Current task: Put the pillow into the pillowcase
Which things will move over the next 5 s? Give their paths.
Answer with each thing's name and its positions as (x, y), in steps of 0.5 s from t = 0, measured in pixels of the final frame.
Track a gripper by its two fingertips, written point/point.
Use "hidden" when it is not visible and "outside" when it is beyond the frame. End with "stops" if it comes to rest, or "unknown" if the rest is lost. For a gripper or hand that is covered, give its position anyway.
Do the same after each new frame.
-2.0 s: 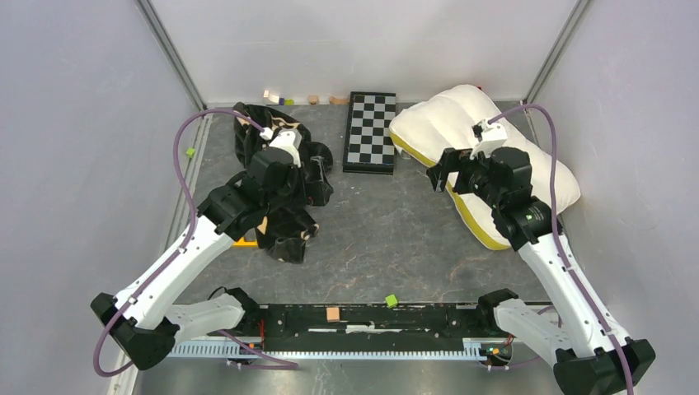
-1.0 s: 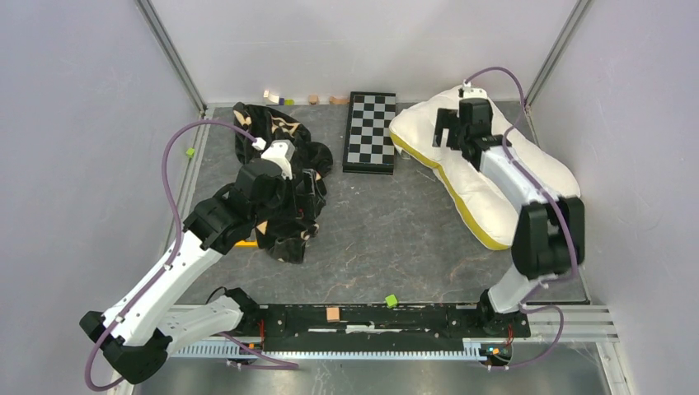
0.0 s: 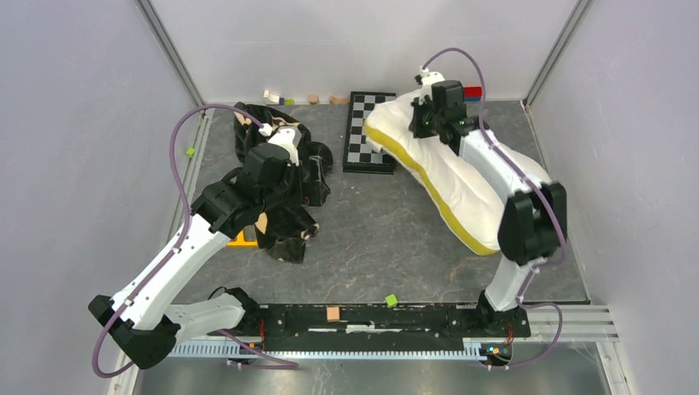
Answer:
white pillow with yellow edge: (458, 171) (440, 191) (441, 192) (453, 191) (460, 191) (467, 191) stops
black pillowcase with tan flowers: (281, 180) (281, 180) (281, 180) (281, 180) (294, 179) (308, 178) (314, 183) (320, 189) (326, 195) (337, 202) (341, 210)
robot's left gripper: (296, 188)/(328, 190) (295, 186)/(327, 183) (294, 202)/(325, 196) (281, 218)/(307, 210) (315, 189)/(315, 189) (321, 148)/(321, 148) (304, 130)/(304, 130) (309, 136)/(309, 136) (342, 211)/(342, 211) (346, 253)/(347, 254) (347, 273)/(347, 273)
robot's right gripper: (410, 127)/(410, 127) (397, 204)/(402, 201) (378, 199)/(406, 187) (391, 205)/(405, 200) (380, 200)/(406, 190) (333, 207)/(355, 188) (341, 172)/(341, 172) (382, 79)/(382, 79) (419, 188)/(419, 188) (424, 215)/(430, 214) (417, 215)/(446, 211)

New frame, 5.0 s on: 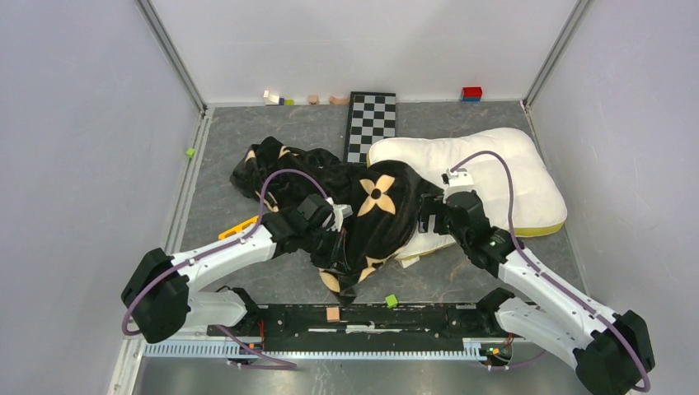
black pillowcase with tan flowers: (341, 210) (340, 210) (333, 174) (347, 131) (376, 123) (376, 121) (384, 116) (350, 156) (316, 178) stops
robot's left gripper: (347, 273)/(347, 273) (349, 265)/(349, 265) (361, 202)/(361, 202) (341, 78)/(341, 78) (314, 25)/(314, 25) (319, 12)/(319, 11) outside (287, 80)/(287, 79) (239, 81)/(258, 65) (314, 136)/(343, 129) (368, 179)/(389, 182)
robot's right gripper: (418, 215)/(447, 212) (398, 211)/(426, 204) (395, 163)/(395, 163) (430, 25)/(430, 25) outside outside (487, 56)/(487, 56) (330, 186)/(330, 186) (280, 223)/(295, 203) (379, 163)/(407, 155) (405, 174)/(433, 170)

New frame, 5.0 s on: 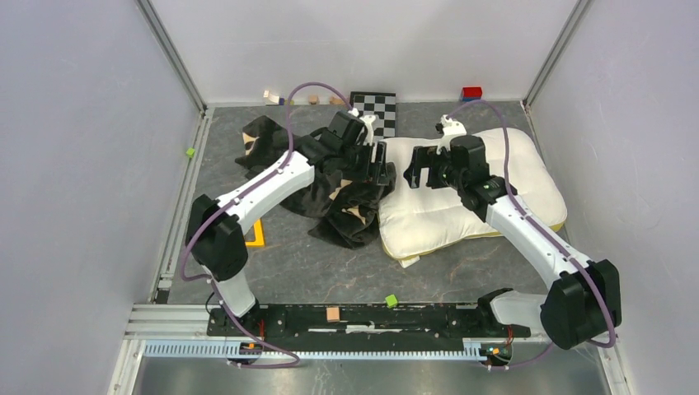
black pillowcase with tan flowers: (315, 183) (301, 191) (294, 197) (293, 197) (294, 199) (292, 200) (288, 201) (291, 202) (284, 191) (296, 163) (320, 177)
robot's left gripper: (369, 180)/(389, 183) (300, 197)/(300, 197) (259, 219)/(283, 207) (263, 203)/(290, 189) (273, 196)/(298, 181) (291, 194)/(305, 185) (281, 215)/(281, 215) (269, 252)/(269, 252) (269, 242)/(269, 242) (319, 163)/(319, 163) (356, 258)/(356, 258)
robot's right gripper: (405, 174)/(433, 171) (388, 182)/(413, 176) (337, 185)/(361, 174) (309, 191)/(330, 179) (332, 201)/(332, 201) (324, 225)/(324, 225) (331, 263)/(336, 256) (338, 234)/(363, 217) (346, 235)/(346, 235) (341, 77)/(341, 77) (392, 186)/(404, 184)

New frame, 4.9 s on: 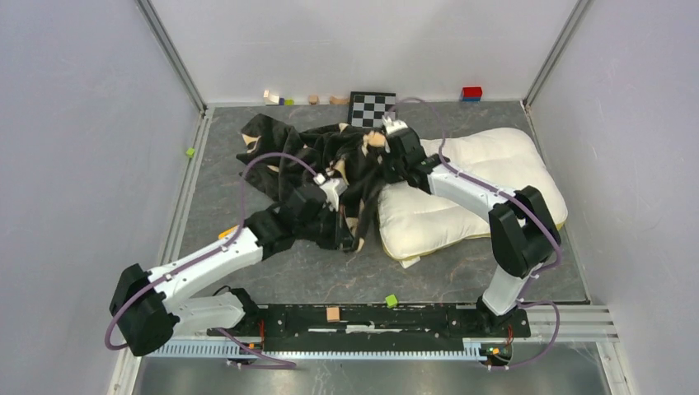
white pillow with yellow edge: (469, 192) (489, 196) (490, 196) (492, 192) (492, 168) (480, 159) (441, 170) (431, 182) (424, 188) (423, 188) (417, 196)
black pillowcase with tan flowers: (319, 175) (322, 183) (322, 181) (323, 180) (330, 182) (337, 189) (334, 195) stops
robot's left gripper: (358, 246)/(358, 246) (340, 260)/(340, 260) (321, 226)/(321, 226) (314, 208)/(314, 208) (334, 219)/(334, 219) (335, 271)/(357, 273) (313, 198)/(339, 193) (315, 193)/(333, 190) (320, 181)/(329, 180) (321, 185)/(336, 182) (314, 183)/(314, 183)
robot's right gripper: (386, 172)/(387, 172) (396, 176)/(424, 174) (404, 206)/(434, 197) (425, 206)/(425, 206) (457, 149)/(457, 149) (449, 125)/(449, 125) (407, 153)/(407, 153) (388, 184)/(388, 184) (380, 190)/(380, 190) (380, 191)/(380, 191) (367, 205)/(367, 205)

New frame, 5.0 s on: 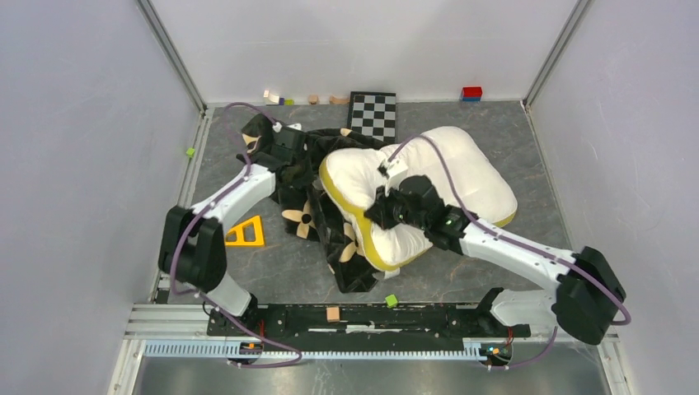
robot's left gripper: (311, 180)/(311, 180) (307, 179)/(307, 179) (311, 180)/(311, 180) (332, 175)/(332, 175) (339, 192)/(339, 192) (352, 215)/(352, 215) (346, 205)/(346, 205) (339, 208)/(339, 208) (339, 211)/(339, 211) (360, 213)/(360, 213) (362, 193)/(362, 193)
robot's right gripper: (367, 212)/(367, 212) (345, 221)/(365, 202) (334, 225)/(352, 202) (341, 179)/(341, 179) (352, 172)/(352, 172) (342, 163)/(357, 164) (342, 181)/(365, 164) (352, 257)/(367, 229) (355, 224)/(355, 224) (347, 197)/(347, 197) (345, 201)/(360, 198)

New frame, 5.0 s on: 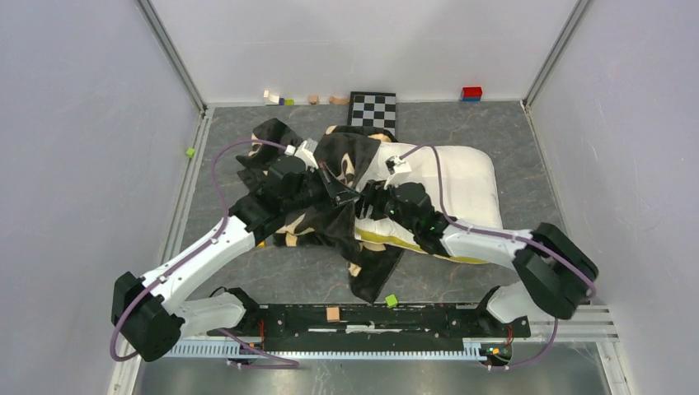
white pillow with yellow edge: (419, 201) (418, 200) (416, 201) (414, 202) (413, 202) (406, 201) (398, 201) (391, 203) stops
robot's left gripper: (359, 195)/(359, 195) (360, 201)/(360, 201) (414, 188)/(414, 188) (386, 216)/(386, 216) (368, 207)/(368, 207) (381, 198)/(381, 198) (409, 209)/(409, 209) (382, 207)/(391, 205) (375, 194)/(397, 190) (361, 186)/(387, 183) (362, 195)/(388, 197)
robot's right gripper: (347, 200)/(365, 197) (371, 196)/(399, 188) (384, 214)/(384, 214) (388, 210)/(393, 210) (435, 180)/(466, 186) (461, 212)/(476, 217) (435, 208)/(440, 209) (408, 220)/(439, 211) (418, 203)/(454, 199) (375, 227)/(404, 209) (366, 230)/(394, 211)

